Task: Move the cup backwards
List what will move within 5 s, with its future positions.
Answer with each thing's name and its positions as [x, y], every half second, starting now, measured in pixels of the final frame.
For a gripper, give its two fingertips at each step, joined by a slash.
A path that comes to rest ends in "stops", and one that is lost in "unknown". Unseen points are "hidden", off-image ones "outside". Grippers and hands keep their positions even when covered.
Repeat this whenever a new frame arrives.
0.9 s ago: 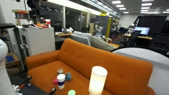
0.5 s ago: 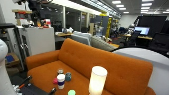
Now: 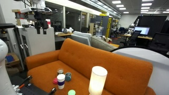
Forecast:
white cup with purple sleeve: [61, 82] [61, 82] [61, 82] [61, 82] [61, 82] [61, 82] [61, 82] [61, 82] [62, 82] [62, 82] [65, 81]
black robot gripper: [39, 34]/[45, 34] [43, 41]/[48, 42] [47, 48]/[51, 50] [51, 54]/[55, 58] [56, 63]/[57, 67] [59, 72]/[58, 75] [60, 74]/[58, 78] [60, 76]/[58, 81] [61, 77]/[60, 82] [62, 78]/[61, 83] [65, 78]/[63, 82]

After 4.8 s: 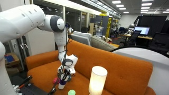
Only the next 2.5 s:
white cup with purple sleeve: [63, 82] [68, 80] [74, 79] [78, 77] [77, 79] [76, 80]
black robot gripper: [63, 79]/[61, 83] [68, 77]/[67, 81] [74, 75]/[72, 79] [78, 75]/[77, 78] [77, 75]/[76, 79] [76, 76]/[74, 80]

